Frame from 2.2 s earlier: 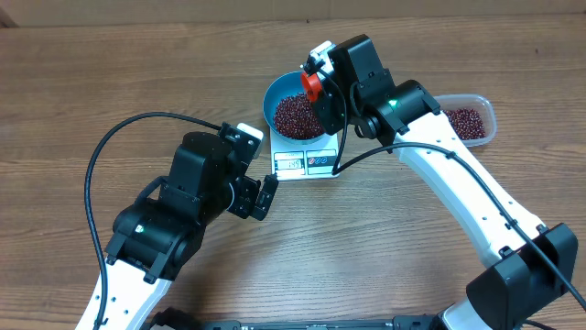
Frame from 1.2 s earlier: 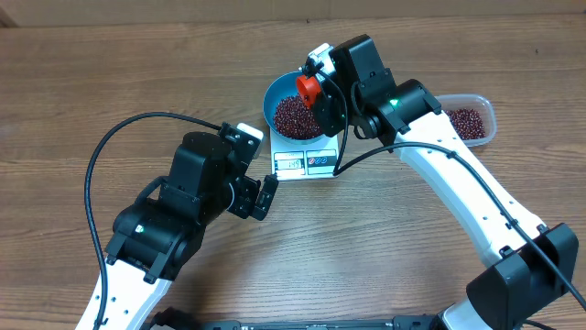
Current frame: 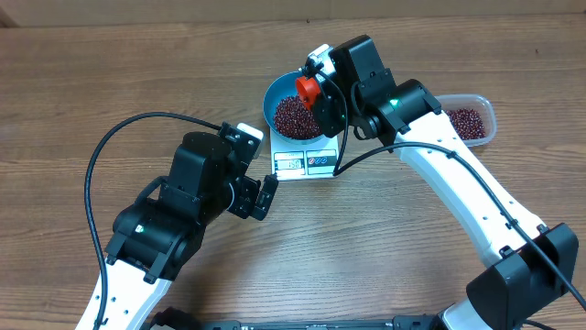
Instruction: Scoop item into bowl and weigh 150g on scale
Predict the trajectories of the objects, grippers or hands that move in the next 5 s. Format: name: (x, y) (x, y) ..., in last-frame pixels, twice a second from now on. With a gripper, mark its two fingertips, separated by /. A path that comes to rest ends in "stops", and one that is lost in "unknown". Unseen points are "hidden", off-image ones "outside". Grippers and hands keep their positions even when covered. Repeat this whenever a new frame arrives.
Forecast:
red scoop with blue handle: (313, 93) (331, 93) (388, 79) (429, 82) (469, 86) hidden hidden hidden (474, 124) (465, 130) (456, 132)
robot's right gripper: (320, 105)/(320, 105) (340, 101)/(340, 101) (397, 88)/(397, 88) (453, 91)/(453, 91) (479, 100)/(479, 100) (494, 113)/(494, 113) (483, 105)/(483, 105) (470, 110)/(470, 111) (474, 119)/(475, 119) (462, 123)/(474, 129) (461, 130)/(483, 139)

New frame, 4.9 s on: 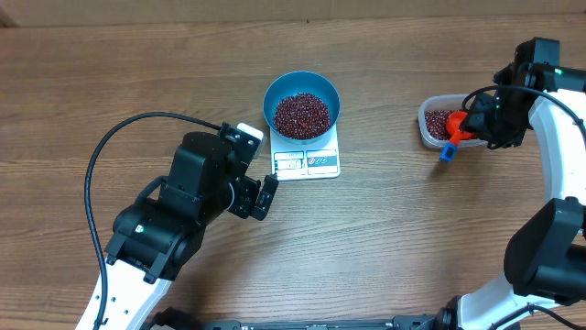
robot's right gripper: (463, 128)/(481, 136) (450, 136)/(493, 153) (467, 121)/(515, 138) (465, 128)/(513, 147) stops

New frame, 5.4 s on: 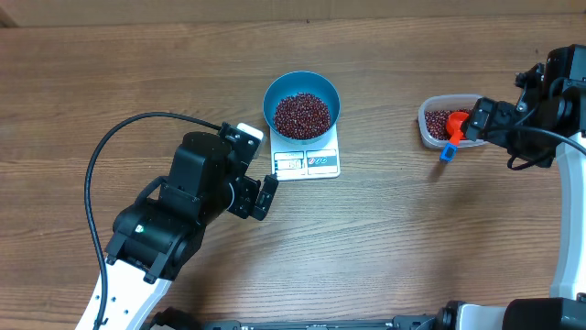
robot's left gripper: (227, 156)/(274, 178) (227, 156)/(274, 179) (207, 186)/(256, 210) (199, 207)/(247, 221) (194, 189)/(241, 202) (190, 181)/(238, 200) (196, 188)/(242, 208) (177, 188)/(226, 201) (163, 190)/(213, 196) stops

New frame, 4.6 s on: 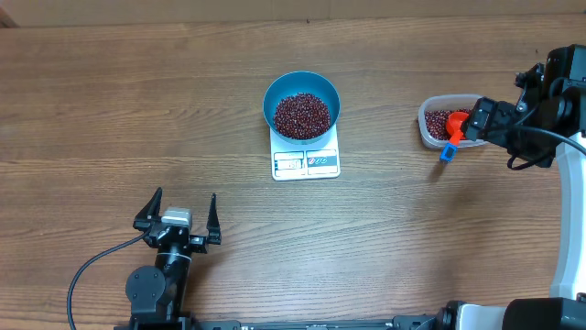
robot's right gripper: (465, 128)/(513, 147) (465, 128)/(513, 147) (465, 128)/(513, 147) (465, 128)/(513, 147) (457, 113)/(504, 129) (464, 97)/(516, 109) (456, 95)/(510, 102) (452, 119)/(507, 118) (447, 144)/(502, 138) (434, 172)/(482, 165) (424, 184)/(468, 181)

